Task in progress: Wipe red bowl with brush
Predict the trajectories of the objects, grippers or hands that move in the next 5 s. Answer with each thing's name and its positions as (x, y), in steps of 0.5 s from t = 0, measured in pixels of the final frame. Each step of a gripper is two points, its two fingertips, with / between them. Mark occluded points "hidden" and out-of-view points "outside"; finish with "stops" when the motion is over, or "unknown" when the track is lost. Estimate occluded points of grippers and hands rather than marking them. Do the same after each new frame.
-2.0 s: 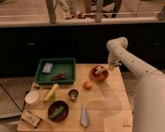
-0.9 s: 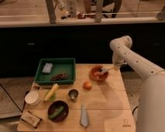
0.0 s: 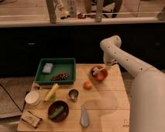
white dish brush: (100, 70) (103, 73) (104, 69) (104, 71) (103, 74) (102, 72) (101, 69) (100, 72) (104, 72) (101, 69) (99, 70)
robot's right gripper: (108, 70)/(108, 70) (112, 73)/(112, 72) (113, 70)/(113, 69) (107, 70)/(107, 70) (108, 75)/(108, 74) (113, 72)/(113, 71) (109, 70)/(109, 69) (108, 73)/(108, 72) (114, 72)/(114, 71) (108, 69)/(108, 68) (108, 72)/(108, 71)

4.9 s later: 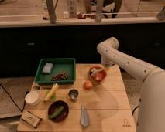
white dish brush: (98, 70) (101, 69) (101, 69) (99, 71) (102, 74) (101, 73) (99, 70) (100, 73) (104, 73) (104, 70) (104, 69)
robot's right gripper: (106, 71)/(106, 70) (114, 71)/(114, 70) (109, 68)/(109, 67) (106, 72)/(105, 71) (112, 75)/(112, 74) (112, 69)/(112, 69) (108, 68)/(108, 67) (108, 73)/(108, 72) (113, 73)/(113, 72) (112, 69)/(112, 68) (112, 69)/(112, 68)

